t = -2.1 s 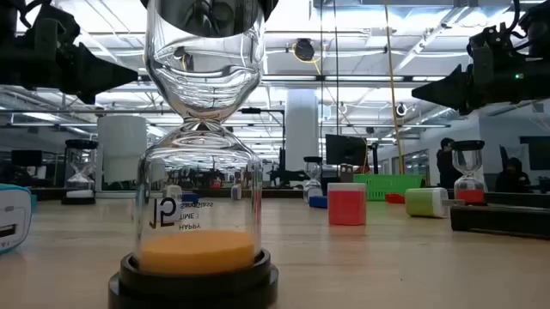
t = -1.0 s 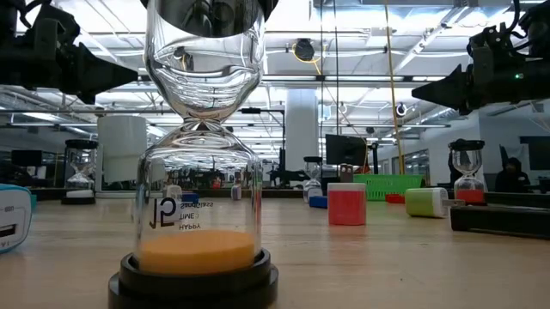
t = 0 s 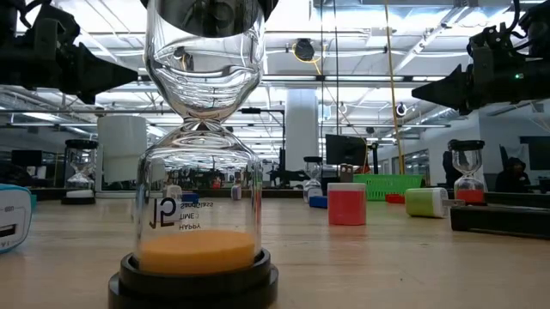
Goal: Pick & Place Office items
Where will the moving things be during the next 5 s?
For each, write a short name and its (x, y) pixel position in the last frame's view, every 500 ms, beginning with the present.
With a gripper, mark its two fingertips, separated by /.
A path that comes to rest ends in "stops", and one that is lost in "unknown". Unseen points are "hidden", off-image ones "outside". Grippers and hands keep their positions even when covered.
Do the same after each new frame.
robot's right gripper: (413, 109)/(413, 109) (413, 107)/(413, 107) (412, 74)/(412, 74) (397, 130)/(398, 130) (400, 151)/(409, 153) (386, 158)/(401, 162) (381, 159)/(399, 161) (393, 188)/(411, 187) (392, 196)/(409, 194) (392, 196)/(408, 195) (397, 204)/(410, 202)

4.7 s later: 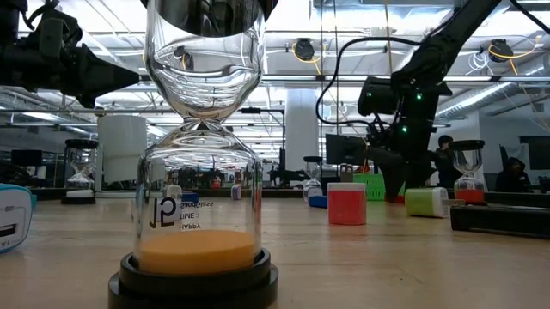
small flat red item: (398, 198) (396, 198) (388, 179) (377, 147) (363, 133) (335, 123) (290, 118) (250, 120) (237, 114) (235, 110) hidden
robot's left gripper: (140, 79)/(140, 77) (140, 79)/(140, 77) (140, 79)/(140, 77) (140, 79)/(140, 77) (140, 79)/(140, 77) (140, 79)/(140, 77) (141, 81)/(140, 78) (184, 102)/(183, 87) (218, 110)/(223, 85) (230, 106)/(232, 94) (223, 95)/(223, 90)
robot's right gripper: (390, 200)/(406, 199) (397, 204)/(408, 203) (388, 193)/(397, 191) (375, 149)/(383, 146) (365, 139)/(373, 136) (324, 119)/(329, 117) (283, 99)/(289, 97) (234, 118)/(240, 109) (231, 113)/(236, 104) (227, 106)/(233, 97) (237, 98)/(250, 83)

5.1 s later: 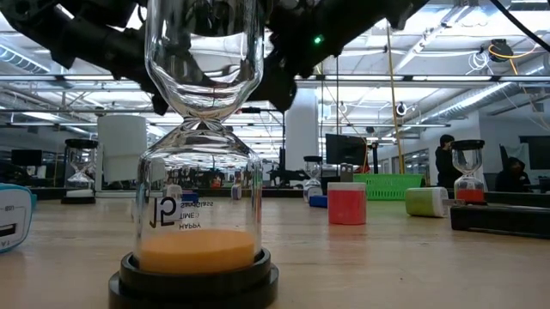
robot's left gripper: (217, 96)/(218, 92) (143, 109)/(141, 104) outside outside outside outside outside (151, 51)/(151, 51) (214, 68)/(213, 68) (215, 64)/(215, 63) (215, 65)/(215, 63)
robot's right gripper: (246, 94)/(260, 76) (285, 87)/(292, 81) (299, 84)/(299, 83) (299, 84)/(299, 84) (299, 84)/(299, 84) (299, 84)/(299, 84) (299, 84)/(299, 84) (299, 84)/(299, 84) (305, 98)/(305, 98) (322, 134)/(323, 134) (320, 124)/(321, 124)

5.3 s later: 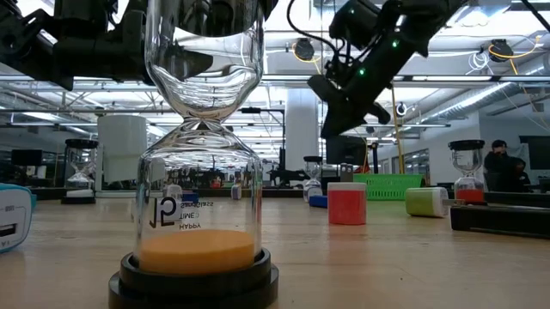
small white charger: (314, 196) (314, 196) (314, 196) (315, 195) (316, 195) (317, 195) (321, 195) (324, 195) (331, 187) (348, 147) (365, 106)
robot's right gripper: (323, 136)/(325, 136) (314, 138)/(325, 142) (307, 164)/(324, 168) (305, 164)/(325, 169) (297, 194)/(316, 195) (304, 186)/(318, 187) (323, 190)/(336, 188) (322, 194)/(332, 193) (322, 193)/(329, 192) (322, 193)/(329, 192) (337, 135)/(343, 138)

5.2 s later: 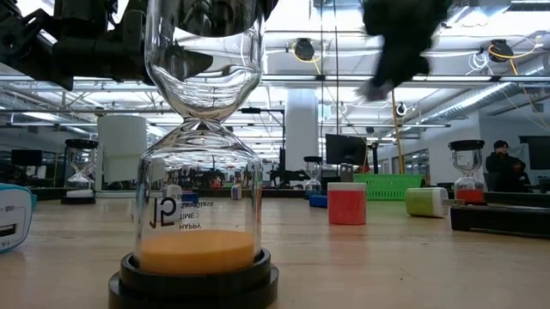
robot's right gripper: (380, 84)/(384, 92) outside outside outside outside outside outside (449, 74)/(449, 74) (354, 88)/(355, 89) (313, 131)/(322, 133) (308, 143)/(323, 146)

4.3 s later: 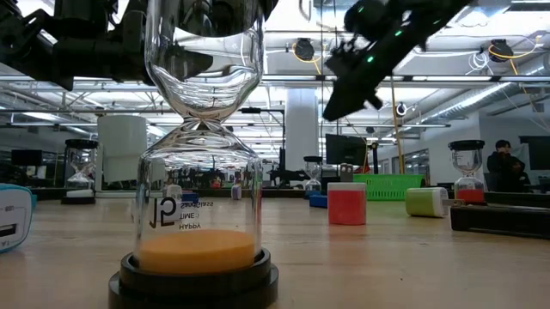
hourglass with blue sand: (313, 178) (313, 178) (313, 178) (314, 178) (315, 178) (342, 171) (370, 165) (388, 165) (390, 176) stops
robot's right gripper: (323, 117)/(327, 120) (306, 133)/(319, 136) (303, 149)/(319, 153) (304, 167)/(319, 169) (304, 166)/(315, 168) (311, 144)/(321, 146) (359, 125)/(371, 126) (381, 158)/(394, 159) (378, 160)/(393, 162) (378, 125)/(392, 126) (364, 107)/(364, 107)

